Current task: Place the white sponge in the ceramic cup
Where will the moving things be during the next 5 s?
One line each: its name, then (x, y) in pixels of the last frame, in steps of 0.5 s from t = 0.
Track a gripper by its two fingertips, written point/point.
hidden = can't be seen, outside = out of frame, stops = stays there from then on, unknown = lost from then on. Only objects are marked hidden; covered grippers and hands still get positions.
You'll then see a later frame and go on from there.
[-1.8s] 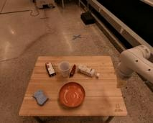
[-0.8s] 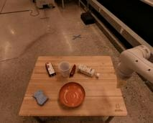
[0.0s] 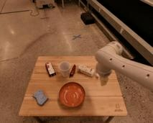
robot's right gripper: (99, 84)/(92, 71) (88, 86)/(78, 74) (77, 88)/(66, 79) (69, 89)/(56, 83) (63, 90)/(49, 85) (60, 91)/(46, 87) (53, 93)/(38, 92) (50, 96)/(35, 95) (48, 98)/(34, 98) (49, 98)/(35, 98) (48, 97)/(36, 97)

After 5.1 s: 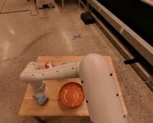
blue sponge: (41, 98) (41, 98) (41, 98) (41, 98) (41, 98) (41, 97) (40, 95) (40, 88) (41, 82) (45, 78) (49, 74)
robot's right gripper: (47, 96)/(37, 96) (47, 92)/(39, 92) (50, 91)/(33, 94) (48, 94)/(31, 100) (46, 95)/(33, 102) (41, 98)/(38, 100) (41, 95)/(39, 96) (40, 87)/(37, 88) (40, 79)/(38, 80) (44, 73)/(42, 74) (50, 70)/(48, 71)

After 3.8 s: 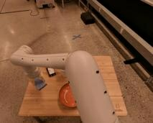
blue sponge: (40, 83) (44, 79) (47, 75) (51, 72) (54, 68) (58, 64) (62, 60) (65, 56) (69, 52) (71, 48) (71, 44)
robot's right gripper: (40, 82)/(38, 83) (41, 76)/(39, 77) (47, 71)/(44, 71) (54, 67)/(51, 68) (60, 62)/(58, 62) (66, 59)/(64, 59) (70, 55)/(68, 55) (75, 53)/(73, 53) (75, 50)/(72, 51) (75, 48)/(67, 49) (71, 43)/(68, 43)

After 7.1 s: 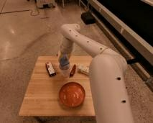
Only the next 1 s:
blue sponge: (64, 61) (64, 58) (64, 57)
robot's right gripper: (64, 60)/(60, 61) (64, 58)/(61, 58) (64, 56)/(60, 57)

